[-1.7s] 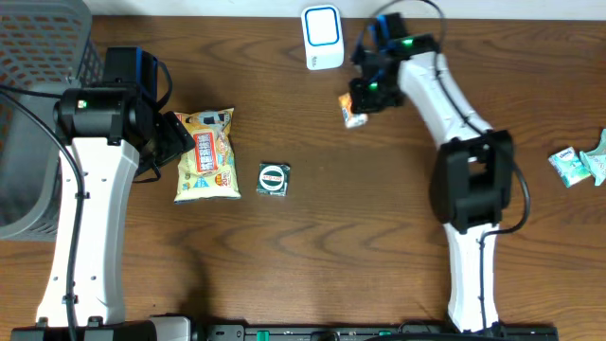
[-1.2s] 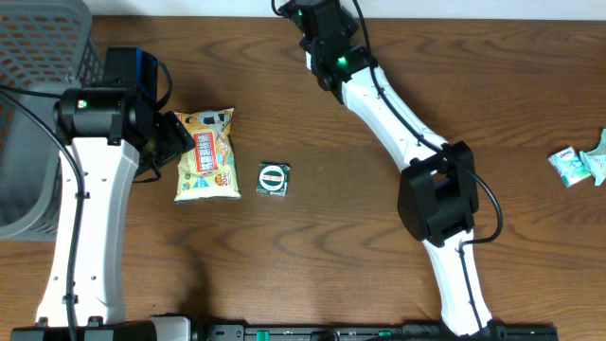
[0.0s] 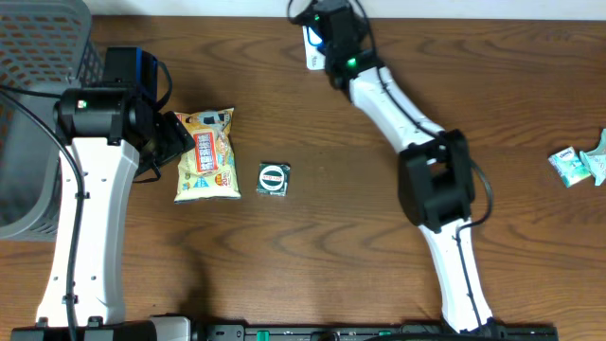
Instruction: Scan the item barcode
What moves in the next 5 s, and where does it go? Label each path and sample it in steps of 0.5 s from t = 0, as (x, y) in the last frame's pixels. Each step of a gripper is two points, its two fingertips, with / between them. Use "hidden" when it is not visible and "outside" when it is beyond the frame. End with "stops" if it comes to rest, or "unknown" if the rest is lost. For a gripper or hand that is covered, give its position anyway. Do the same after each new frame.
yellow snack bag: (205, 155) (205, 155) (205, 155) (205, 155) (205, 155) (205, 155) (205, 155) (205, 155) (205, 155) (207, 152) (281, 105)
robot's right gripper: (350, 21)/(350, 21) (518, 55)/(518, 55) (575, 106)/(575, 106) (598, 112)/(603, 113) (576, 118)/(589, 122) (436, 64)/(457, 72) (275, 85)/(308, 76) (210, 122)/(245, 109) (197, 152)/(227, 141) (216, 151)/(216, 151) (286, 98)/(286, 98)

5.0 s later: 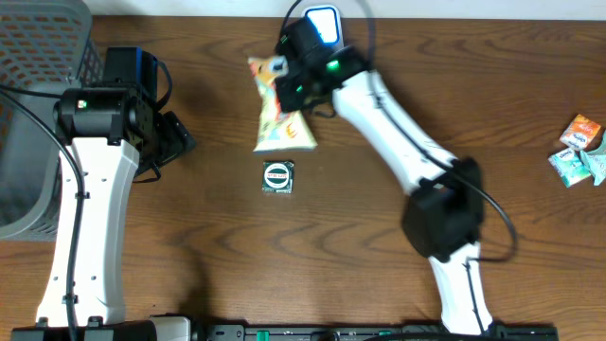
yellow snack bag: (281, 105) (337, 126) (382, 143) (382, 143) (382, 143) (382, 145) (381, 146) (380, 152) stops
robot's right gripper: (286, 98)/(286, 98) (351, 107)/(351, 107) (356, 131)/(375, 122) (380, 134)/(389, 130) (385, 172)/(395, 169) (371, 140)/(386, 136) (370, 114)/(386, 111) (372, 121)/(396, 117) (374, 171)/(397, 166) (363, 162)/(402, 156) (339, 147)/(381, 135)

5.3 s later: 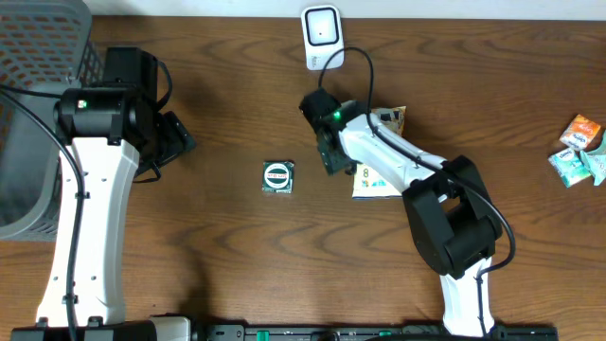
yellow snack bag: (381, 154) (383, 149) (367, 138) (344, 152) (370, 170) (376, 173) stops
robot's right gripper: (344, 161)/(383, 148) (376, 156)/(376, 156) (371, 132)/(371, 132) (342, 159)/(342, 159) (376, 161)/(383, 170) (409, 146)/(424, 154) (388, 175)/(389, 175) (396, 192)/(399, 191) (382, 144)/(387, 144) (373, 153)/(379, 153) (389, 172)/(393, 171)

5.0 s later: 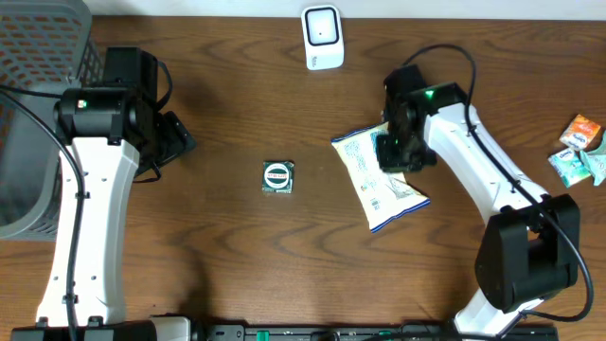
yellow snack bag: (379, 176) (379, 179) (380, 181) (382, 183) (386, 185) (388, 187) (388, 188) (388, 188) (387, 188) (376, 186) (373, 152)
robot's right gripper: (389, 172)/(393, 171) (388, 204)/(388, 204) (379, 165)/(381, 165) (368, 149)/(368, 149) (371, 163)/(371, 163) (393, 180)/(395, 179) (397, 220)/(397, 220) (395, 155)/(440, 158) (376, 177)/(410, 181) (378, 187)/(378, 187) (370, 139)/(370, 139)

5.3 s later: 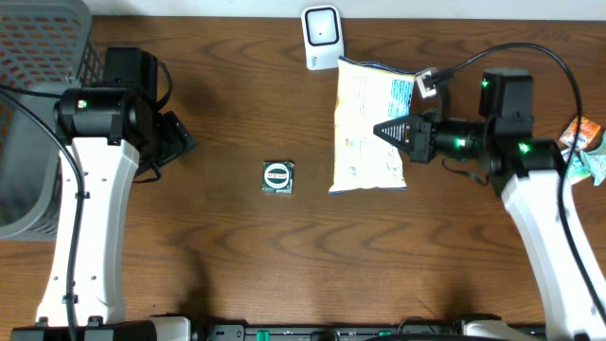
yellow snack bag: (372, 127) (377, 129) (400, 134) (441, 155) (412, 171) (401, 175) (400, 174) (396, 169) (379, 127) (339, 28) (331, 47)
robot's right gripper: (375, 128)/(375, 128) (365, 132)/(365, 132) (409, 130)/(409, 130) (448, 156)/(448, 156) (374, 174)/(397, 167) (383, 147)/(422, 141) (388, 172)/(420, 172) (394, 169)/(394, 169) (382, 117)/(382, 117) (341, 9)/(341, 9) (330, 47)/(330, 47)

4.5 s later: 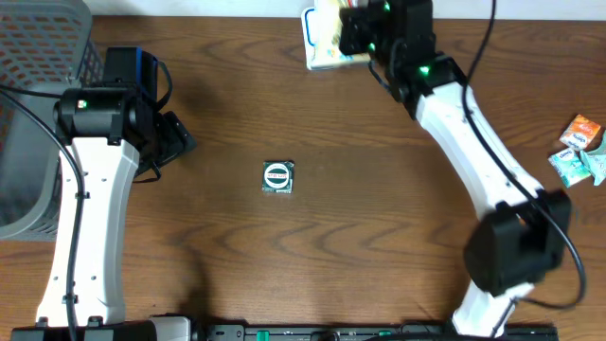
yellow snack bag: (339, 28) (331, 47) (365, 52) (483, 120) (517, 146) (524, 142) (530, 134) (533, 130) stops
robot's right gripper: (341, 9)/(341, 9) (330, 47)/(330, 47) (355, 42)/(355, 42) (529, 57)/(529, 57) (509, 107)/(509, 107) (484, 168)/(485, 168) (502, 156)/(514, 159) (420, 99)/(443, 112) (294, 135)/(329, 127) (254, 168)/(294, 160) (267, 175)/(296, 169)

